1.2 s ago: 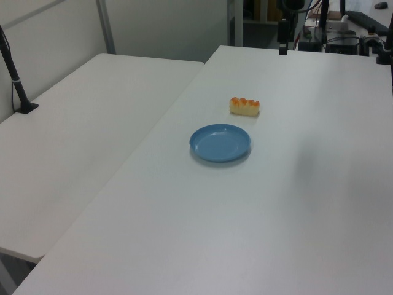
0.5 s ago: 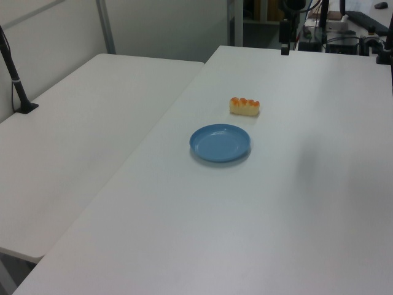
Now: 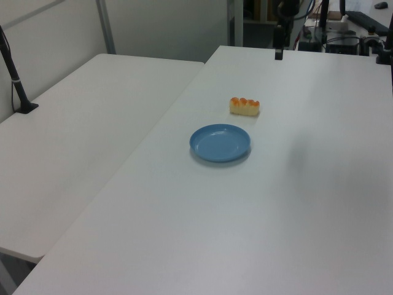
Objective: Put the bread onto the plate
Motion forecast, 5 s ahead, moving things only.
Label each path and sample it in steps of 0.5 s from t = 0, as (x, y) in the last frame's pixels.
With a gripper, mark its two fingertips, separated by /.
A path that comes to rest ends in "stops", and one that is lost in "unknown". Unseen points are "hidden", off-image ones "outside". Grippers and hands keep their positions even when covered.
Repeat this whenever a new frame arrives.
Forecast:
yellow bread with orange top: (244, 107) (244, 107) (244, 107) (244, 106) (240, 102) (230, 107) (222, 128) (223, 138) stops
gripper: (285, 48)/(278, 60) (270, 64)/(262, 76) (256, 91)/(248, 103) (249, 102)/(240, 114) (241, 102)/(237, 107) (228, 104)/(224, 110) (222, 134)/(218, 140) (225, 129)/(215, 143) (232, 96)/(221, 110) (279, 46)/(267, 59) (292, 41)/(282, 55)

